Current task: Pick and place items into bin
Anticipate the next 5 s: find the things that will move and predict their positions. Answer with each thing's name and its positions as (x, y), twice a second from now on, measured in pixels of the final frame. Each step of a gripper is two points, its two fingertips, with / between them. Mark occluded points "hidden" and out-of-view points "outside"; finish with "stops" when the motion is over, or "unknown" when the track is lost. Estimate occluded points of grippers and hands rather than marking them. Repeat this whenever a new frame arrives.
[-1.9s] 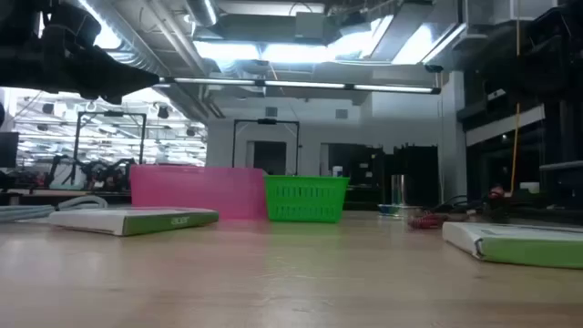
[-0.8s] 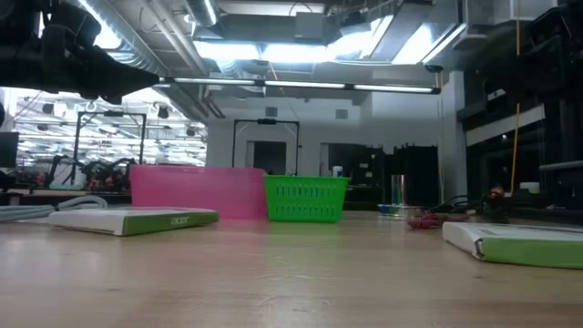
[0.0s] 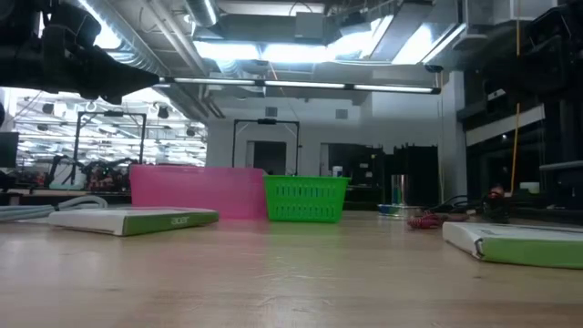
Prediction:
robot's left gripper: (158, 80)/(158, 80) (158, 80)/(158, 80) (158, 80)/(158, 80) (158, 80)/(158, 80) (158, 80)/(158, 80) (156, 80)/(156, 80) (170, 83)/(170, 83) (188, 83)/(188, 82) (185, 102)/(185, 102) (162, 78)/(162, 78) (108, 113)/(108, 113)
robot's right gripper: (486, 72)/(486, 73) (486, 73)/(486, 73) (486, 72)/(486, 73) (486, 73)/(485, 73) (469, 76)/(469, 76) (458, 84)/(458, 84) (453, 76)/(453, 76) (447, 72)/(447, 72) (425, 85)/(425, 85) (417, 104)/(417, 104) (412, 102)/(412, 102)

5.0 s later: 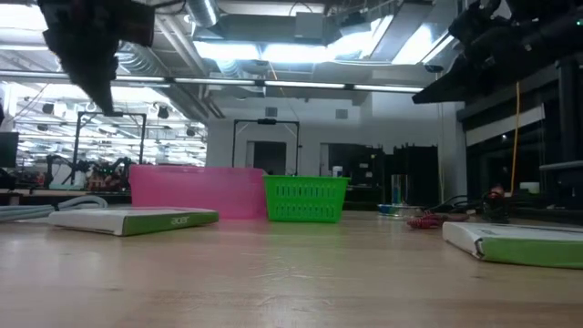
bundled grey cable: (41, 209) (41, 209) (41, 209) (41, 209) (41, 209) (31, 210) (42, 183) (71, 138) (102, 101) (139, 80) (171, 66)
robot's left gripper: (108, 113)/(108, 113) (75, 146)/(76, 143) (61, 171)/(64, 172) (41, 197)/(44, 200) (35, 213)/(38, 219) (28, 221)/(29, 223) (22, 193)/(22, 193) (63, 135)/(63, 134) (107, 104)/(106, 103) (154, 67)/(154, 66) (176, 77)/(176, 77)

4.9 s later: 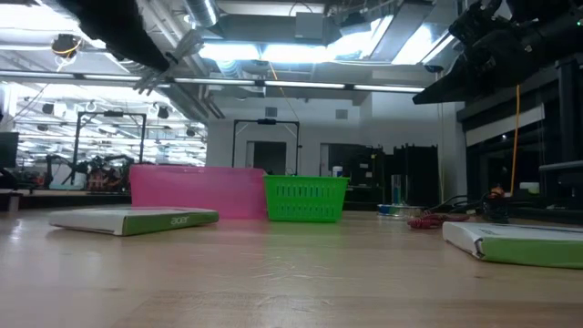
bundled grey cable: (169, 62) (182, 82) (196, 102) (207, 125) (206, 156) hidden hidden hidden hidden hidden hidden
robot's left gripper: (170, 70)/(170, 69) (197, 110)/(197, 109) (206, 118)/(207, 118) (205, 131)/(206, 131) (208, 168)/(209, 168) (207, 195)/(208, 195) (210, 196)/(211, 196) (210, 194)/(212, 195) (218, 163)/(219, 163) (207, 130)/(207, 131) (173, 123)/(177, 124)
robot's right gripper: (413, 103)/(413, 103) (413, 103)/(413, 103) (413, 103)/(413, 103) (412, 100)/(412, 100) (407, 87)/(407, 87) (404, 78)/(404, 78) (403, 72)/(403, 72) (403, 72)/(403, 72) (402, 68)/(402, 68) (405, 81)/(405, 81) (405, 80)/(405, 80)

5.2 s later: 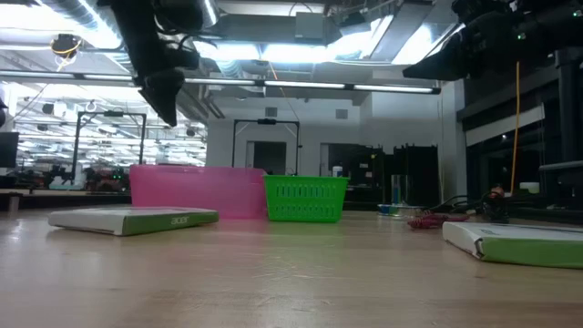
robot's left gripper: (168, 122)/(173, 126) (158, 120)/(161, 131) (150, 132)/(160, 137) (150, 147)/(164, 150) (147, 176)/(161, 179) (148, 183)/(162, 186) (146, 197)/(160, 199) (148, 196)/(161, 199) (148, 197)/(158, 199) (150, 192)/(160, 193) (158, 174)/(169, 174)
robot's right gripper: (403, 75)/(403, 75) (403, 75)/(403, 75) (401, 65)/(401, 65) (400, 58)/(400, 58) stops

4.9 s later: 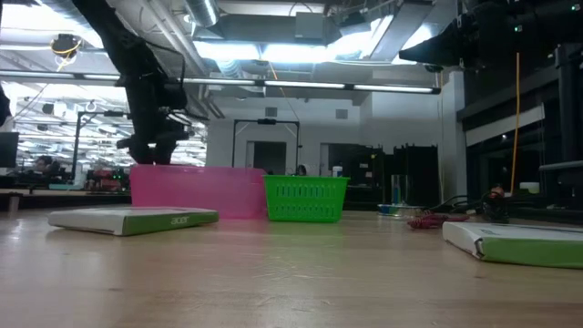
small pale pink item: hidden (184, 153) (203, 130) (232, 108) (261, 86) (277, 99) (293, 116) hidden hidden hidden hidden
robot's left gripper: (154, 177)/(165, 177) (177, 153)/(186, 152) (201, 132)/(208, 128) (238, 110)/(241, 103) (258, 89)/(259, 81) (271, 106)/(273, 99) (290, 117)/(292, 111) (296, 146)/(299, 143) (296, 173)/(300, 171) (291, 185)/(296, 185) (291, 185)/(296, 184)

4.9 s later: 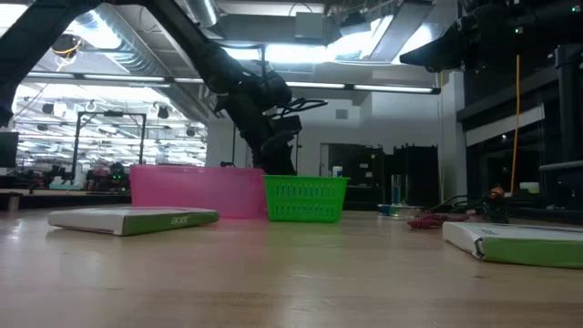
robot's left gripper: (291, 185)/(296, 184) (292, 185)/(297, 184) (294, 184)/(297, 186) (291, 183)/(295, 187) (306, 132)/(309, 133) (274, 95)/(274, 85) (307, 86)/(306, 71) (316, 60)/(312, 39) (314, 60)/(311, 39) (312, 55)/(306, 37) (319, 42)/(311, 25)
robot's right gripper: (401, 61)/(401, 61) (401, 61)/(401, 61) (401, 61)/(401, 61) (401, 61)/(401, 61) (401, 63)/(401, 63) (402, 69)/(402, 69) (404, 72)/(404, 72) (414, 80)/(414, 80) (437, 95)/(437, 95) (502, 78)/(502, 78) (575, 126)/(575, 126)

